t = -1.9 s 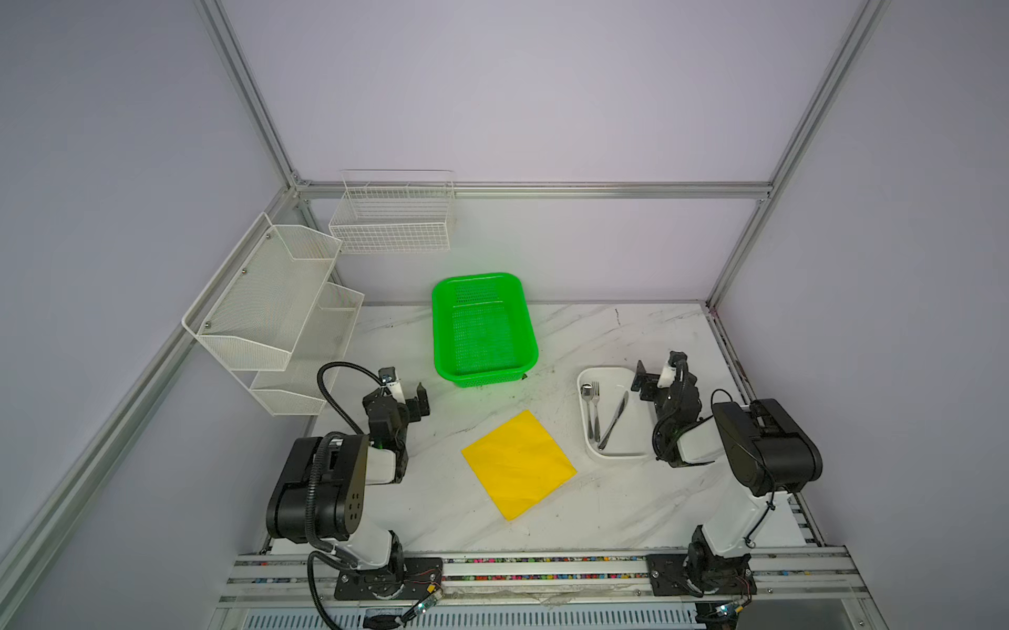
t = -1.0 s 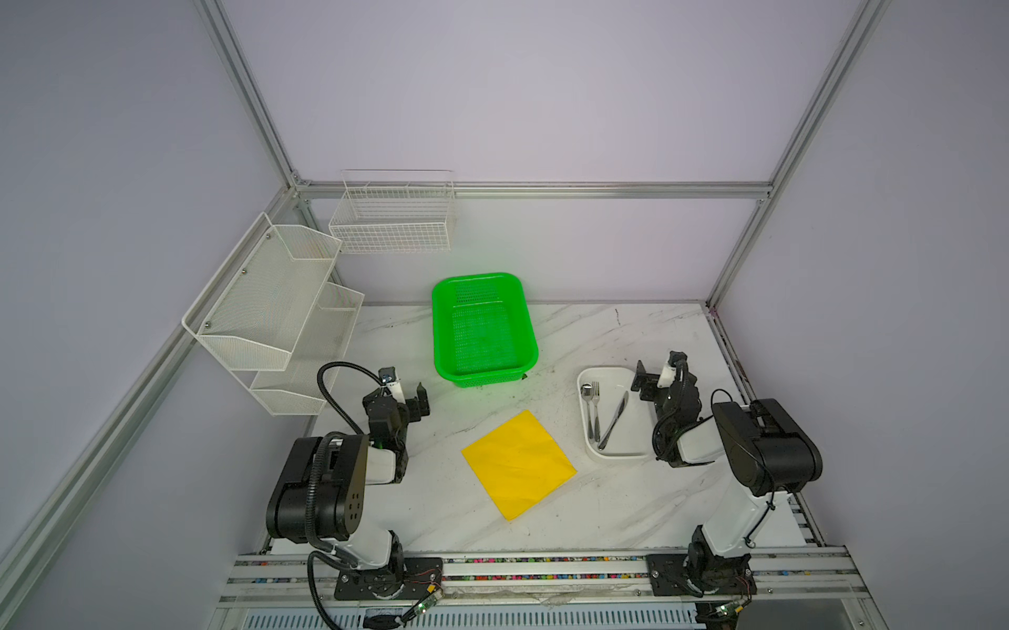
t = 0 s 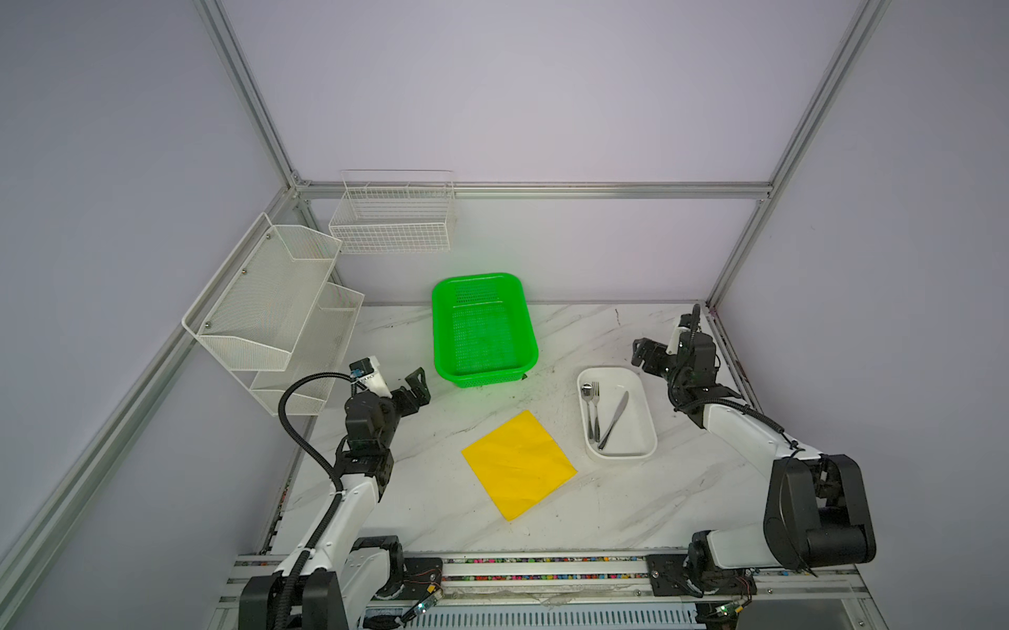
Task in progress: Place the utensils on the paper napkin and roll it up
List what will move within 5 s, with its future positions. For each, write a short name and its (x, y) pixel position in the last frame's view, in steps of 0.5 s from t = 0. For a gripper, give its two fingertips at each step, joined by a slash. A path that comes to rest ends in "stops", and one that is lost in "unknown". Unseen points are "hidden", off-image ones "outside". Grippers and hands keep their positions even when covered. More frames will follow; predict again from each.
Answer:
yellow paper napkin: (519, 465) (519, 465) (519, 465) (519, 465) (529, 460) (536, 455) stops
white tray: (616, 413) (616, 413) (623, 396) (626, 385) (626, 383) (631, 384) stops
metal fork: (596, 411) (596, 411) (604, 396) (607, 385) (607, 383) (611, 385) stops
metal spoon: (588, 409) (588, 409) (596, 396) (599, 386) (599, 384) (605, 387) stops
metal knife: (615, 421) (615, 421) (621, 405) (624, 393) stops
robot's left gripper: (387, 382)/(422, 371) (446, 414)/(475, 408) (479, 439)/(512, 445) (509, 443)/(543, 456) (526, 442)/(561, 450) (534, 430)/(569, 433) (534, 402)/(571, 409) (525, 406)/(562, 414) (528, 426)/(561, 434) (527, 449)/(557, 452) (530, 452)/(559, 445)
robot's right gripper: (635, 343)/(667, 353) (631, 396)/(656, 403) (637, 378)/(657, 382) (637, 352)/(659, 354) (627, 387)/(642, 392) (646, 395)/(664, 400) (625, 377)/(635, 379) (611, 389)/(621, 389) stops

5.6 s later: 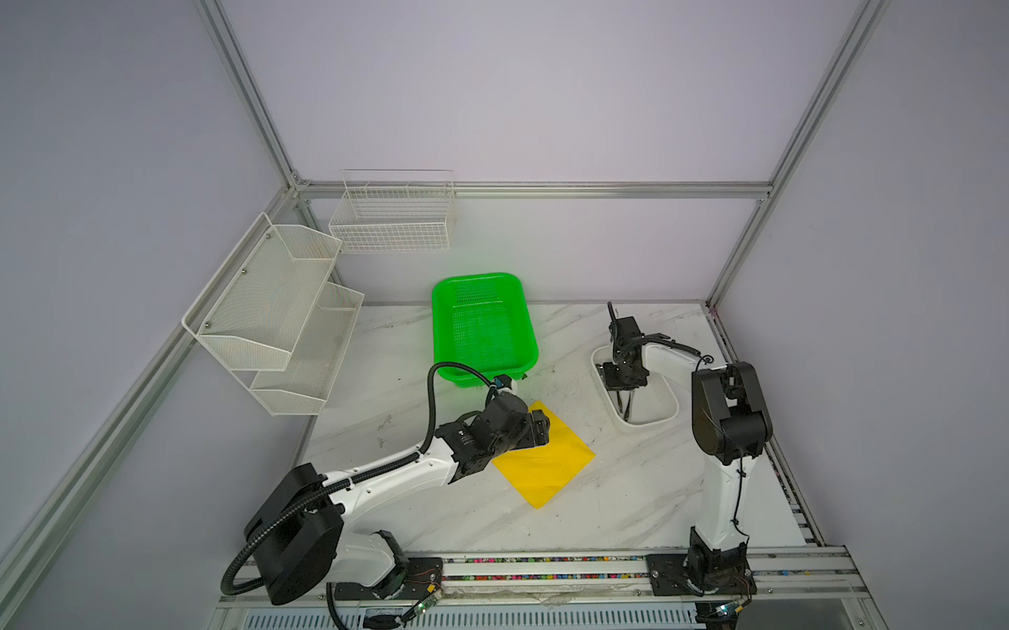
metal fork: (616, 386) (616, 386) (618, 386) (625, 371) (586, 388) (556, 419) (533, 443) (528, 447) stops
robot's left gripper: (514, 427)/(548, 422) (488, 423)/(528, 423) (487, 421)/(528, 422) (483, 422)/(524, 424) (470, 419)/(511, 416) (442, 444)/(481, 434) (419, 443)/(459, 429) stops
robot's right gripper: (613, 387)/(616, 387) (614, 386)/(616, 386) (616, 385)/(618, 385) (624, 371)/(626, 371) (584, 383)/(586, 383) (537, 438)/(539, 437) (526, 448)/(528, 447) stops

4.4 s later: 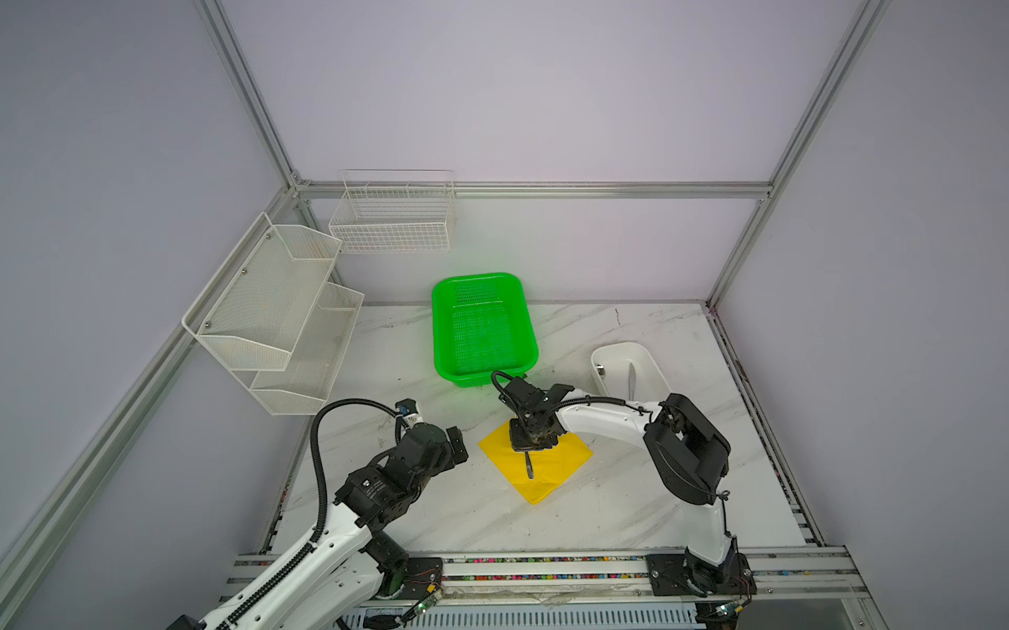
robot's left gripper: (419, 447)/(459, 433) (420, 447)/(461, 434) (420, 447)/(461, 434) (449, 435)/(487, 430) (501, 432)/(536, 434) (533, 411)/(567, 412) (532, 410)/(567, 411) (530, 408)/(566, 411) (531, 406)/(566, 410) (530, 394)/(565, 396) (521, 388)/(556, 391)
robot's right gripper: (522, 444)/(525, 444) (522, 442)/(525, 442) (518, 437)/(525, 437) (585, 382)/(594, 384) (628, 388)/(637, 389) (604, 386)/(614, 387) (608, 389)/(618, 389) (615, 383)/(624, 383) (611, 380)/(621, 381) (611, 389)/(619, 389) (612, 389)/(617, 389)

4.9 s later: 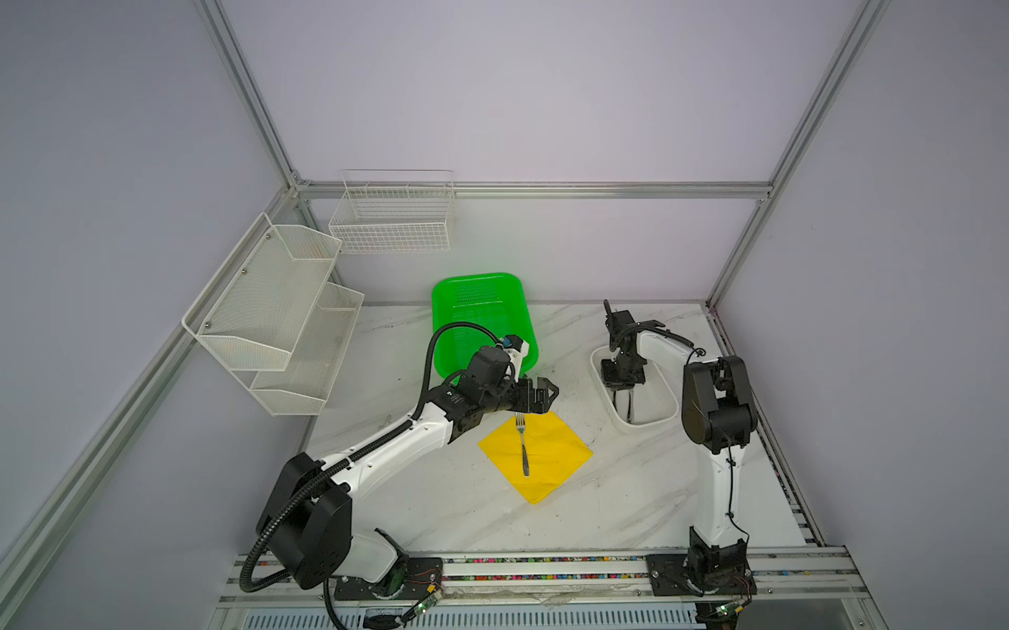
metal spoon: (612, 384) (614, 385) (619, 386) (623, 375) (612, 378) (573, 409) (542, 436) (537, 441) stops
robot's left gripper: (522, 388)/(557, 391) (518, 387)/(553, 390) (514, 391)/(549, 395) (511, 390)/(547, 393) (505, 395)/(541, 397) (488, 406)/(524, 405) (478, 419)/(515, 417) stops
robot's right gripper: (612, 389)/(617, 389) (614, 388)/(620, 388) (619, 387)/(621, 387) (621, 381)/(623, 381) (618, 365)/(619, 365) (568, 414)/(570, 414) (537, 438)/(538, 438) (533, 440)/(536, 440) (532, 440)/(536, 441) (530, 438)/(535, 439) (533, 422)/(544, 424)

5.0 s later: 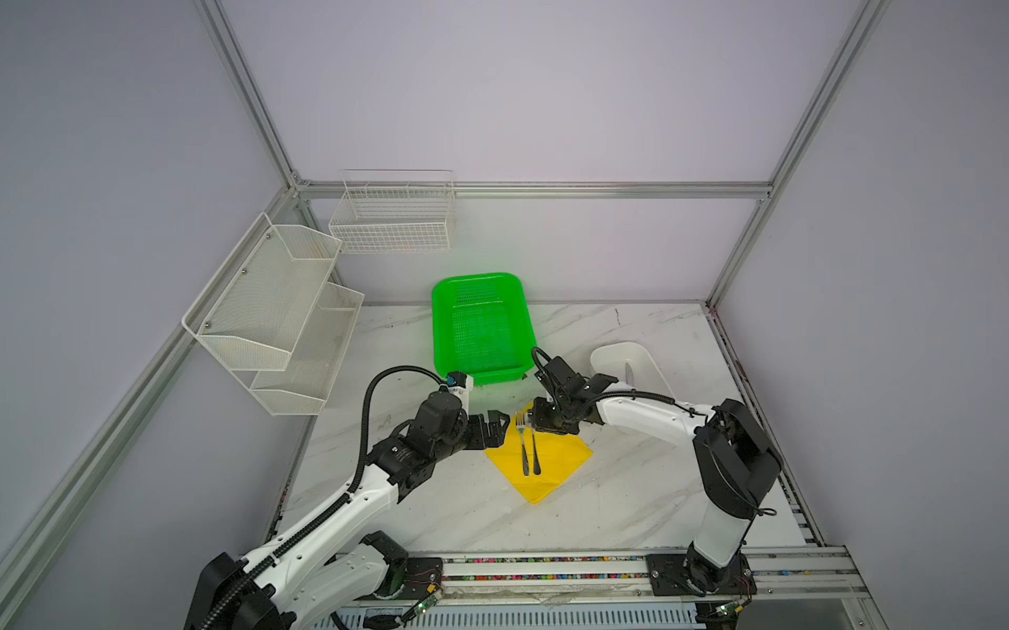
robot's left gripper: (471, 420)/(508, 418) (462, 404)/(500, 402) (464, 401)/(501, 398) (471, 414)/(509, 417) (500, 424)/(530, 423) (507, 418)/(536, 416) stops
robot's right gripper: (532, 424)/(542, 426) (548, 389)/(585, 396) (585, 358)/(619, 376) (593, 359)/(622, 374) (611, 380)/(632, 387) (628, 384)/(643, 390) (628, 385)/(637, 388) (627, 384)/(632, 386) (624, 384)/(628, 385) (617, 385)/(621, 385) (609, 386)/(613, 387)

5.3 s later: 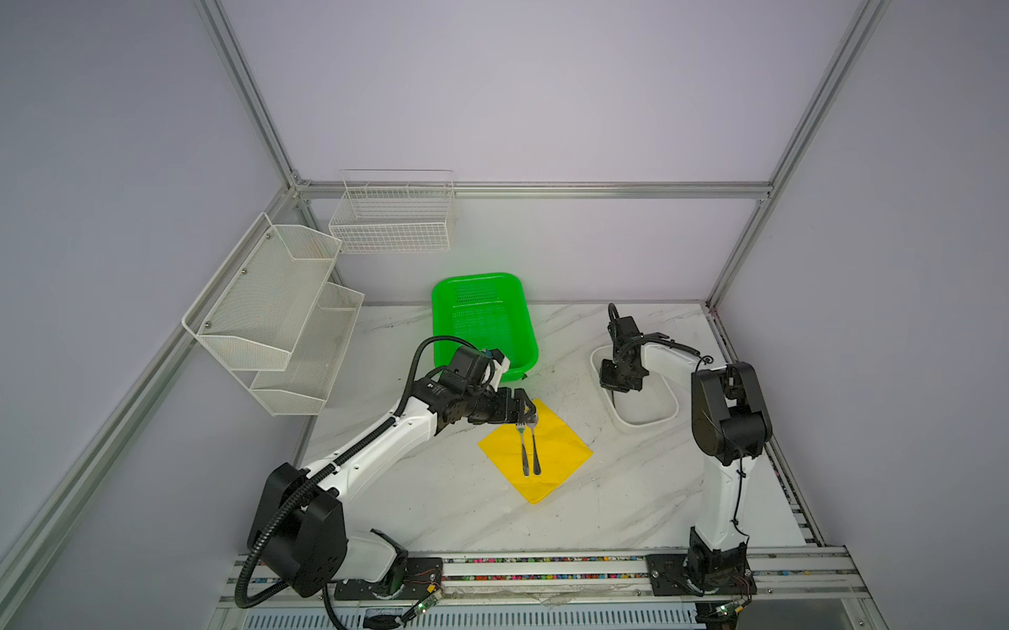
metal knife: (612, 386) (612, 387) (617, 389) (620, 380) (602, 390) (564, 424) (549, 435) stops
robot's right gripper: (607, 387)/(610, 388) (607, 391)/(610, 391) (615, 387)/(617, 388) (620, 369)/(622, 369) (604, 377)/(605, 377) (555, 415)/(556, 416) (544, 427)/(546, 428) stops

